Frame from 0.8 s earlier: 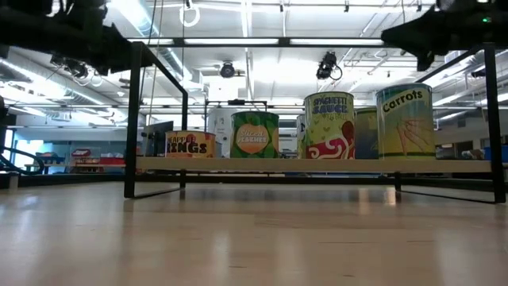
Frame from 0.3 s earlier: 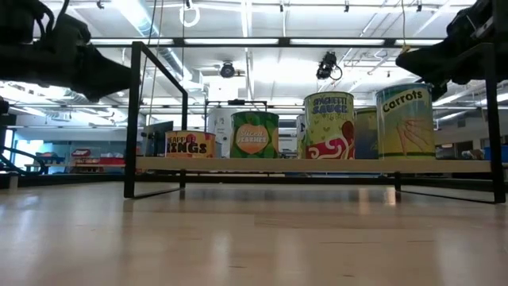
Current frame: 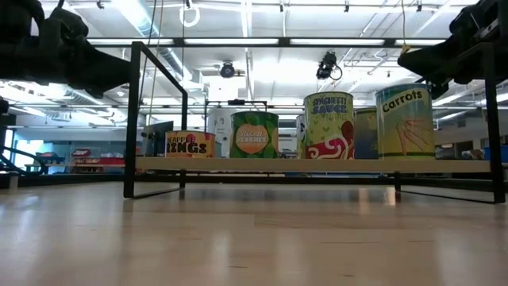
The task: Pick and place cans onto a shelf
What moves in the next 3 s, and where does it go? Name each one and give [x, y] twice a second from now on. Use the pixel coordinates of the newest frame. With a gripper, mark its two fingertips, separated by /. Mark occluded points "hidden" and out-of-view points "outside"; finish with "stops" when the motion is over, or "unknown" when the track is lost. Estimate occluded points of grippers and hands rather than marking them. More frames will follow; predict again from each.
robot's left gripper: [139, 76]/[135, 68] [132, 73]/[120, 66] stops

